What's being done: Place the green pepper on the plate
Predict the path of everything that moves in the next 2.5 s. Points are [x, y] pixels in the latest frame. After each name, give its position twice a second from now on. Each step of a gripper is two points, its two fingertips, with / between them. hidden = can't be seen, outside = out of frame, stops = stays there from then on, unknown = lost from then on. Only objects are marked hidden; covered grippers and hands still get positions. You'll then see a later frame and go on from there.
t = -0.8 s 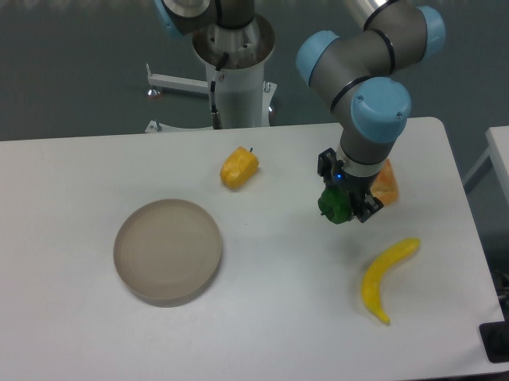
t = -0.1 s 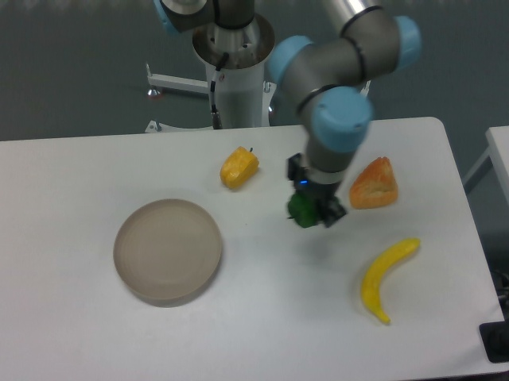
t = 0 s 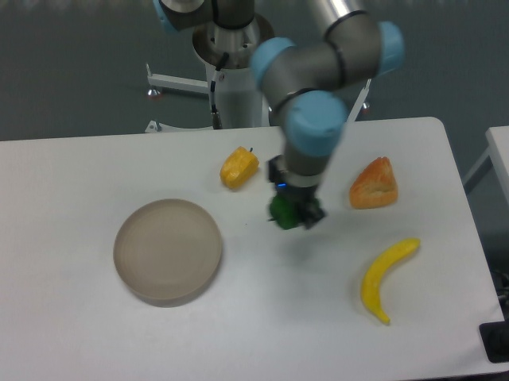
green pepper: [287, 210] [198, 221] [163, 237] stops
gripper: [304, 211]/[301, 208] [194, 224]/[191, 221] [163, 238]/[158, 232] [175, 251]/[148, 221] [265, 233]/[231, 206] [350, 203]/[320, 173]

